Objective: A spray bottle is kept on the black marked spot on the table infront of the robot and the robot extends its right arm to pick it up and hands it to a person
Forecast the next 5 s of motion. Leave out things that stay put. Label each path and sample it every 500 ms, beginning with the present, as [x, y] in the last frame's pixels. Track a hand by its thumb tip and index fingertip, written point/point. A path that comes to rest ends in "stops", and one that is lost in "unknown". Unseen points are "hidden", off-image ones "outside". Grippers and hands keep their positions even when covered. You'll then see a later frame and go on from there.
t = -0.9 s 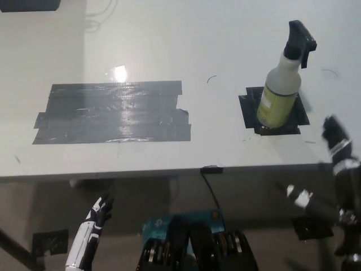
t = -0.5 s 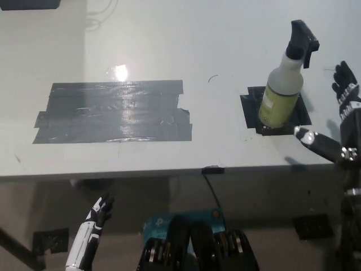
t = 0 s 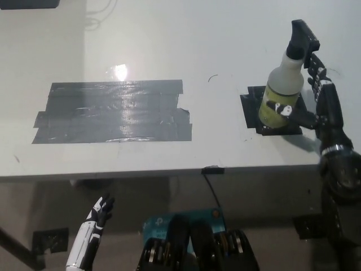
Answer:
spray bottle with green label: [285, 80] [280, 76] [279, 61] [274, 47] [247, 30] [217, 72] [221, 65] [213, 3] hidden hidden hidden
left robot hand: [111, 203]/[108, 193] [111, 203]/[109, 193] [111, 200]/[109, 190] [112, 199]/[110, 186] [112, 205]/[110, 184] [112, 204]/[112, 184] [113, 205]/[113, 184] [113, 204]/[113, 183] [113, 203]/[112, 183] [112, 213]/[112, 194] [112, 216]/[112, 195]
right robot hand: [267, 103]/[312, 54] [256, 100]/[292, 59] [260, 92]/[291, 68] [253, 75]/[289, 59] [226, 59]/[265, 41] [200, 97]/[231, 89] [203, 93]/[235, 85] [221, 87]/[249, 48] [264, 132]/[306, 59] [256, 216]/[286, 159] [247, 229]/[272, 179]
human hand: outside outside outside outside outside [202, 15]/[225, 4] [219, 13]/[231, 21] outside outside outside outside

